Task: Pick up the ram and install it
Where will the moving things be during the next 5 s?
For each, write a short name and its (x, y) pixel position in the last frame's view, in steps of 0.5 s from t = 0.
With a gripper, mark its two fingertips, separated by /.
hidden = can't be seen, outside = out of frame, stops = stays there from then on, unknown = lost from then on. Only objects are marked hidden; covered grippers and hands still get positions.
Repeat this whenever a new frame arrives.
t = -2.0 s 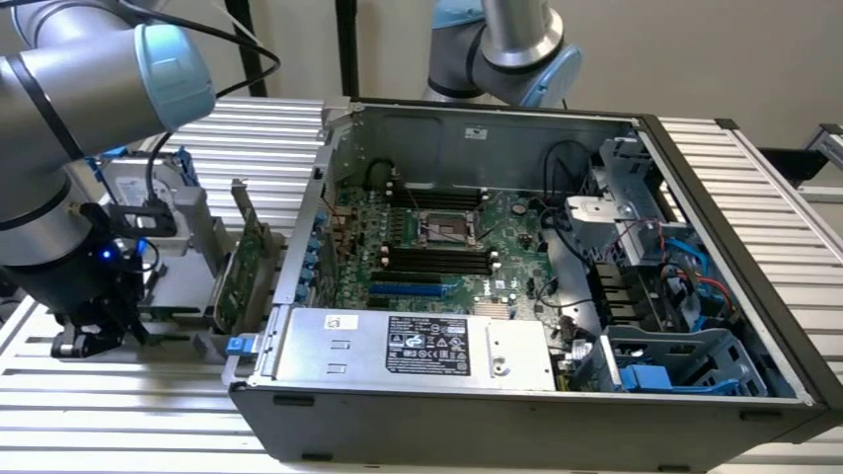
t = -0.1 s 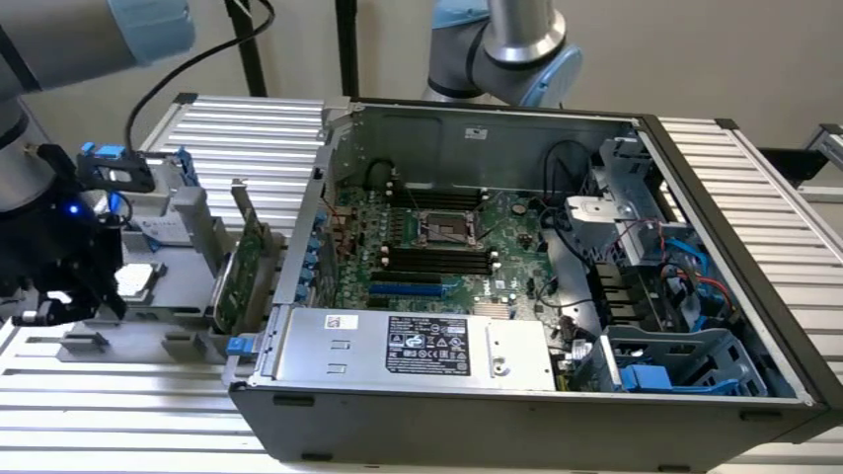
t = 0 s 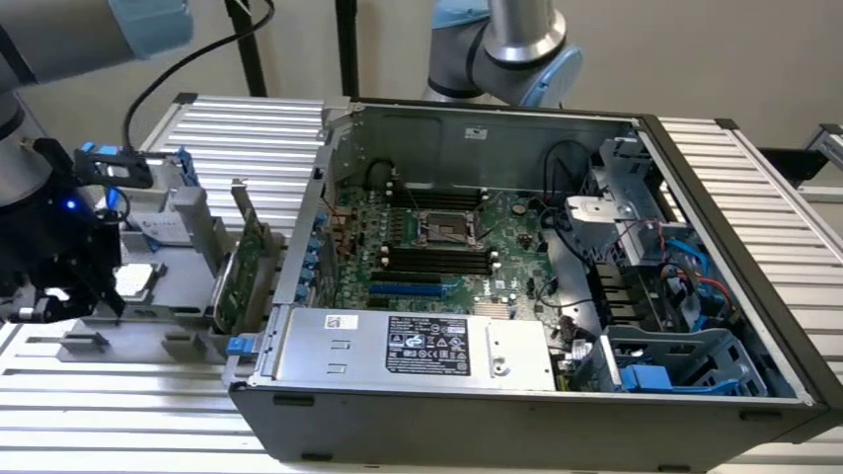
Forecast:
green RAM stick: (104, 312) (98, 299) (98, 285) (101, 271) (118, 258) (134, 244) (151, 231) (171, 221) (196, 217) (225, 218) (254, 219)
gripper: (114, 314)/(114, 314) (107, 301)/(107, 301) (105, 288)/(105, 288) (110, 274)/(110, 274) (121, 259)/(121, 259) (137, 244)/(137, 244) (157, 230)/(157, 230) (180, 220)/(180, 220) (207, 216)/(207, 216) (235, 217)/(235, 217) (264, 217)/(264, 217)

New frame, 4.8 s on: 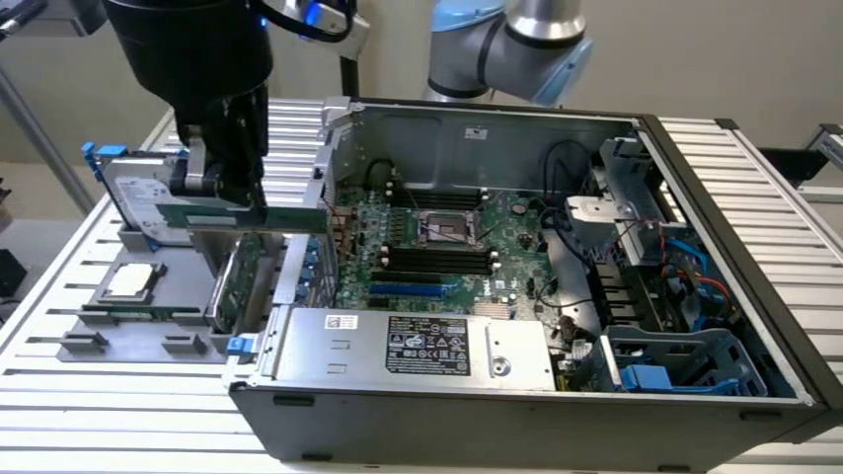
green RAM stick: (242, 219) (271, 219) (299, 220) (327, 221) (356, 222) (387, 222) (400, 213) (412, 206) (422, 201) (431, 195) (441, 190)
gripper: (252, 217)/(252, 217) (281, 218)/(281, 218) (309, 219)/(309, 219) (338, 220)/(338, 220) (366, 221)/(366, 221) (393, 222)/(393, 222) (411, 215)/(411, 215) (420, 205)/(420, 205) (430, 196)/(430, 196) (440, 190)/(440, 190) (449, 186)/(449, 186)

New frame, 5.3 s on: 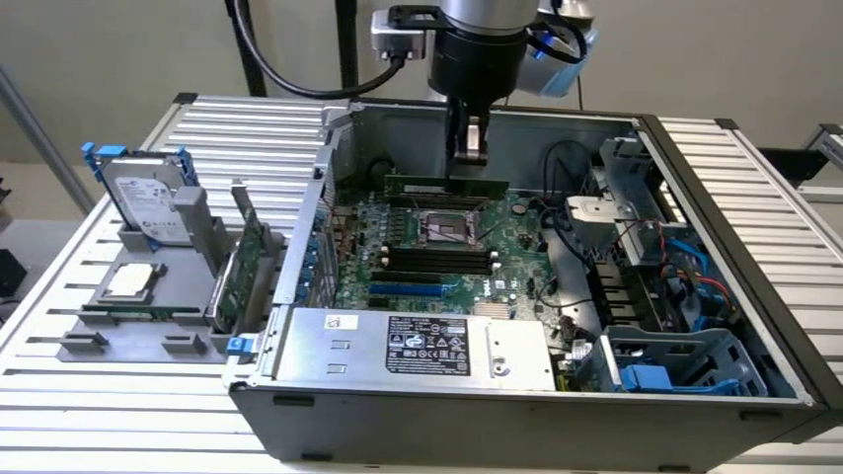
green RAM stick: (447, 187) (448, 190) (448, 190) (448, 190) (448, 190) (448, 190) (448, 190) (447, 192) (446, 197) (445, 203) (443, 209)
gripper: (453, 186)/(453, 186) (454, 188)/(454, 188) (454, 188)/(454, 188) (454, 188)/(454, 188) (454, 188)/(454, 188) (454, 188)/(454, 188) (454, 188)/(454, 188) (454, 190)/(454, 190) (453, 196)/(453, 196) (451, 202)/(451, 202) (448, 208)/(448, 208)

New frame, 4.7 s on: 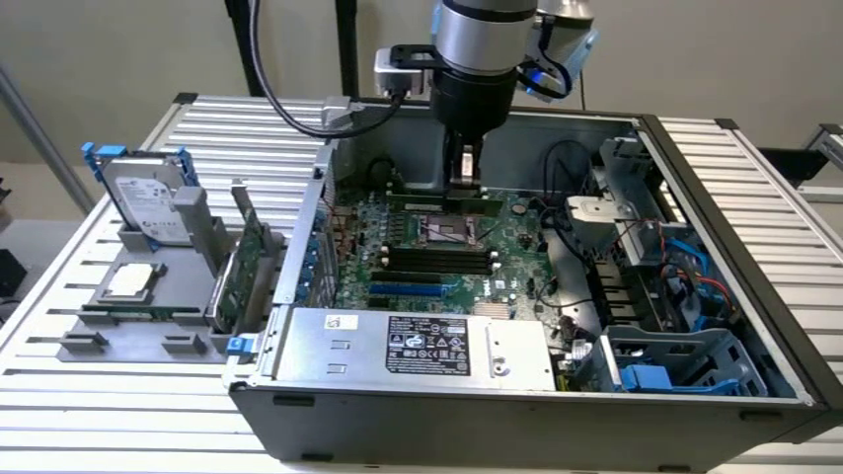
green RAM stick: (444, 205) (443, 211) (442, 216) (441, 223) (440, 230) (440, 236) (441, 242) (441, 247) (440, 250) stops
gripper: (450, 204)/(450, 204) (448, 210)/(448, 210) (447, 216)/(447, 216) (447, 222)/(447, 222) (446, 229)/(446, 229) (446, 235)/(446, 235) (446, 240)/(446, 240) (448, 245)/(448, 245) (448, 249)/(448, 249) stops

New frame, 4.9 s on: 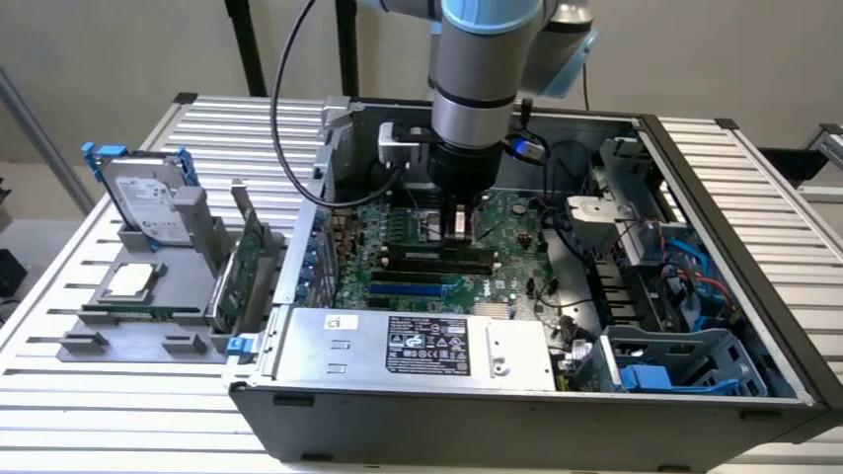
gripper: (447, 253)/(447, 253) (447, 255)/(447, 255) (447, 255)/(447, 255) (447, 255)/(447, 255) (447, 256)/(447, 256) (447, 256)/(447, 256) (446, 256)/(446, 256) (446, 257)/(446, 257) (445, 229)/(448, 276) (446, 228)/(449, 275) (446, 221)/(450, 268)

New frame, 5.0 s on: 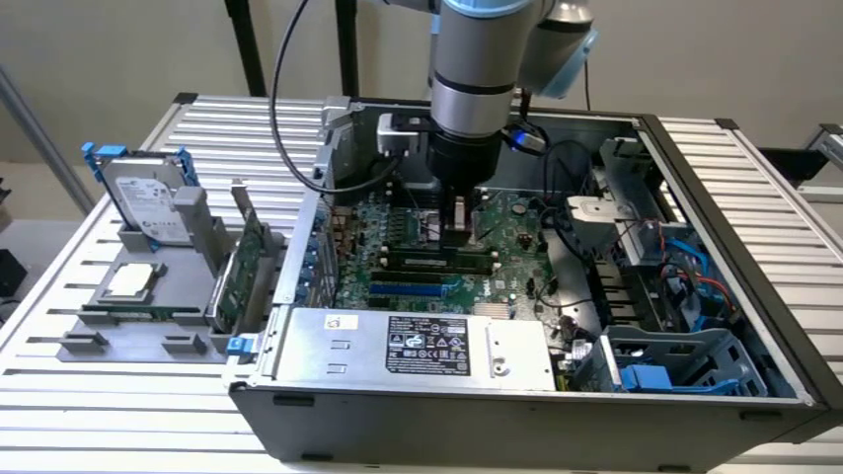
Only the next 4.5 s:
gripper: (446, 221)/(450, 268) (447, 248)/(447, 248) stops

